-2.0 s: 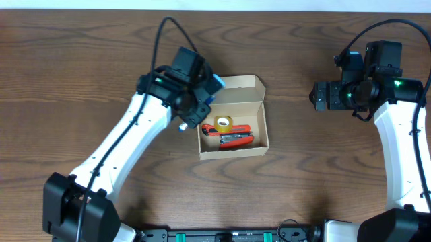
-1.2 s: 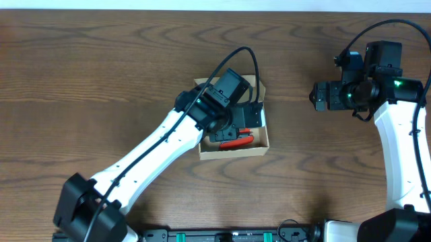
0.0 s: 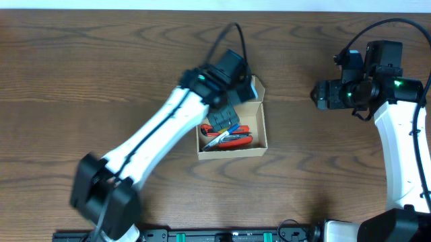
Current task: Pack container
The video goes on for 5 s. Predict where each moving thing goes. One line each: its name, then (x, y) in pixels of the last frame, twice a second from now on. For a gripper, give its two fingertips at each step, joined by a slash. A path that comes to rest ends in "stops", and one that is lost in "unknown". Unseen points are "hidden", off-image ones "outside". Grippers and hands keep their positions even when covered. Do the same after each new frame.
cardboard box with lid: (230, 118) (230, 118) (230, 118) (230, 118) (230, 118) (230, 118) (229, 114) (227, 111) (228, 121) (230, 131) (230, 131)
robot's left gripper: (216, 93)/(227, 119) (168, 83)/(168, 84) (162, 90)/(162, 90) (175, 102)/(175, 102) (180, 105)/(180, 105) (185, 97)/(185, 97) (189, 92)/(189, 92) (192, 92)/(192, 91) (196, 87)/(196, 86) (194, 105)/(195, 105) (186, 112)/(190, 112)
robot's right gripper: (313, 94)/(342, 93) (305, 93)/(305, 93) (281, 104)/(281, 104) (267, 104)/(267, 104) (262, 102)/(262, 102) (260, 96)/(260, 96) (255, 94)/(255, 94) (251, 83)/(251, 83) (242, 87)/(242, 87) (244, 84)/(244, 84) (268, 95)/(268, 95)

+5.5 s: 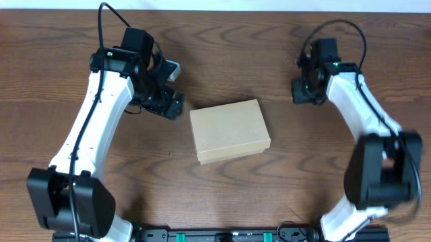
robot's left gripper: (152, 100)/(180, 112) (131, 106)/(165, 114) (118, 123)/(154, 127) (117, 124)/(154, 126) (117, 121)/(154, 124) (100, 90)/(139, 89) (113, 135)/(146, 132) (103, 141)/(139, 135) (103, 142)/(139, 136) (105, 158)/(140, 151) (105, 163)/(140, 157)
robot's right gripper: (300, 94)/(300, 94) (258, 109)/(258, 109) (240, 135)/(240, 135) (241, 148)/(241, 148) (231, 116)/(244, 112) (314, 66)/(350, 73) (316, 118)/(348, 126) (304, 145)/(337, 150) (304, 146)/(337, 150) (304, 146)/(337, 150) (307, 130)/(343, 132)

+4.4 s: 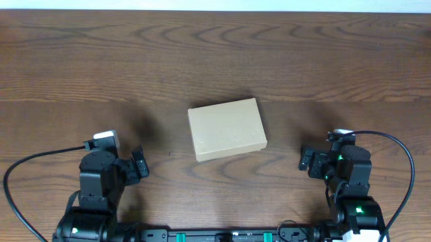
robot's left gripper: (105, 154)/(140, 148) (105, 163)/(140, 157) (105, 163)/(140, 157) (105, 163)/(140, 157) (105, 163)/(140, 157) (105, 163)/(140, 157) (105, 164)/(140, 158) (105, 155)/(140, 150) (99, 145)/(133, 138) (111, 141)/(145, 141) (110, 141)/(145, 141)
robot's right gripper: (304, 146)/(337, 150) (305, 137)/(340, 140) (299, 133)/(334, 133) (296, 137)/(332, 134) stops

